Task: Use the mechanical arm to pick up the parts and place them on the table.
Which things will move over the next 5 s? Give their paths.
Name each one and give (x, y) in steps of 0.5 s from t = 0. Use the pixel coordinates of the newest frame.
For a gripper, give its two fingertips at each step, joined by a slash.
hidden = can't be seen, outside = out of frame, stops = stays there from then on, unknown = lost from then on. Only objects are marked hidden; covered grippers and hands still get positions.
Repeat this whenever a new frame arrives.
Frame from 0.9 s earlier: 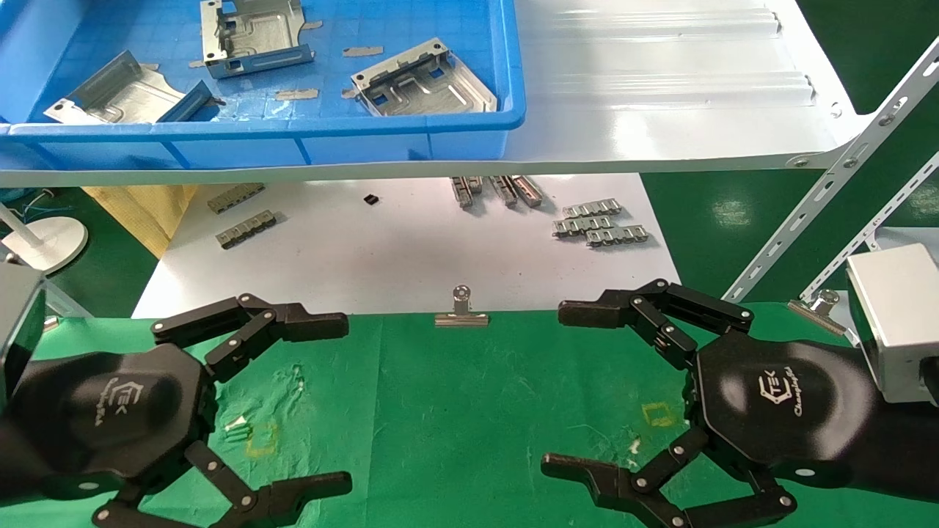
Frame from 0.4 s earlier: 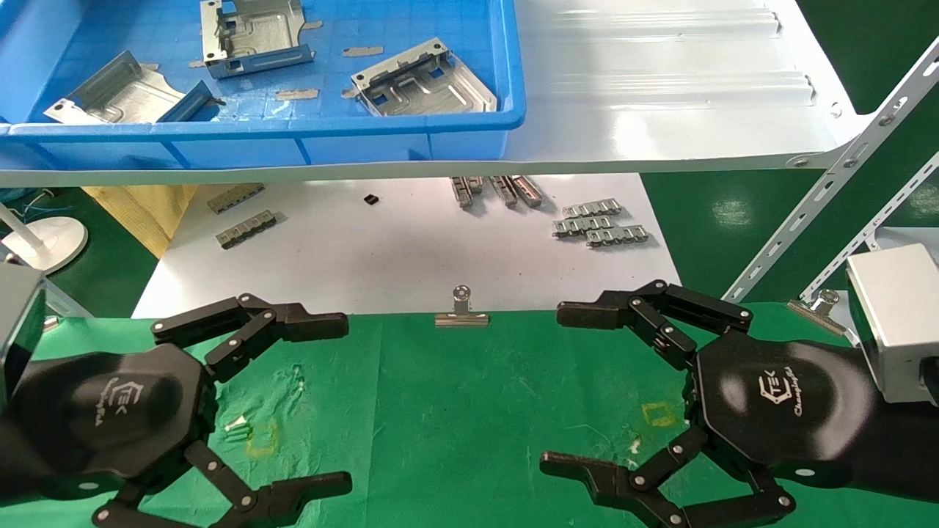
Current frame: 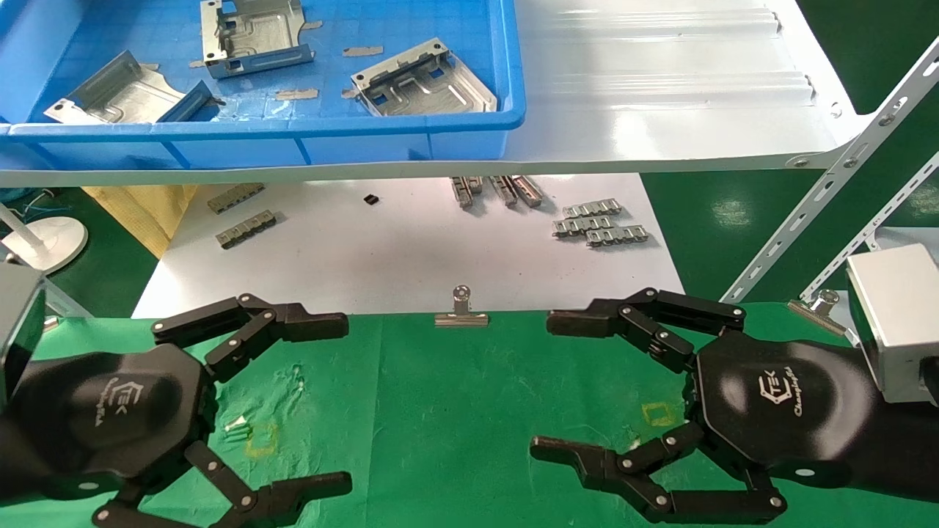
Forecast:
stamped silver metal bracket: (255, 31) (255, 31) (255, 31) (255, 31) (255, 31) (255, 31) (255, 31) (258, 32) (256, 33) (248, 35) (265, 7)
robot's left gripper: (346, 463)/(343, 333) (346, 463)/(343, 333) (346, 463)/(343, 333) (344, 437)/(338, 310) (327, 145)/(290, 52) outside (224, 8)/outside (241, 18)/outside (248, 3)/outside outside outside
robot's right gripper: (544, 453)/(550, 323) (530, 420)/(535, 345) (526, 391)/(527, 370) (526, 384)/(527, 376) (526, 384)/(527, 376) (526, 384)/(527, 376) (526, 394)/(528, 367) (532, 424)/(537, 342) (546, 456)/(552, 321) (552, 466)/(558, 315) (552, 466)/(558, 314)

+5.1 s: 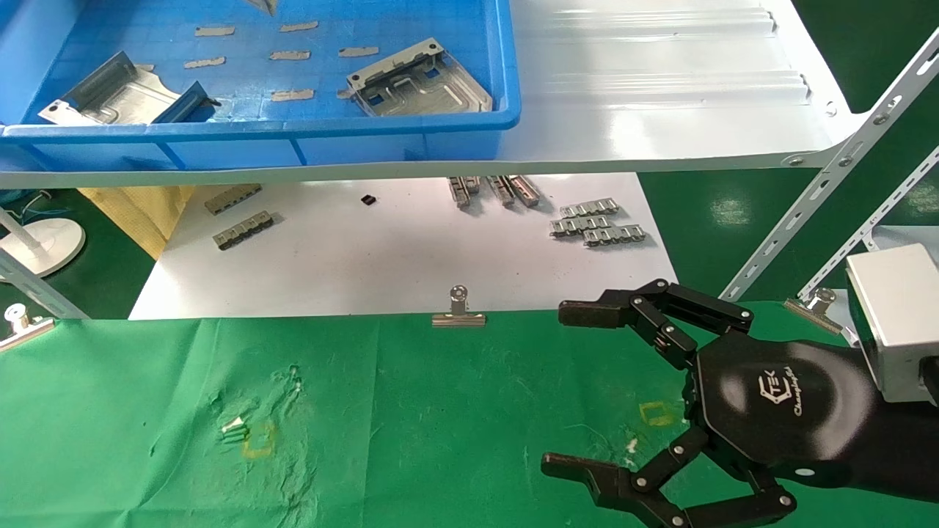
stamped silver metal bracket: (270, 0) (398, 135) (330, 356) (262, 436) (265, 440) (270, 446) stops
robot's left gripper: outside (387, 35)/(383, 19) (354, 316)/(356, 302) (293, 387)/(295, 376) (288, 397)/(290, 386) (312, 395)/(313, 368) (316, 399)/(315, 340) (330, 412)/(327, 329) (345, 420)/(340, 325) (351, 433)/(345, 325) (348, 460)/(344, 333)

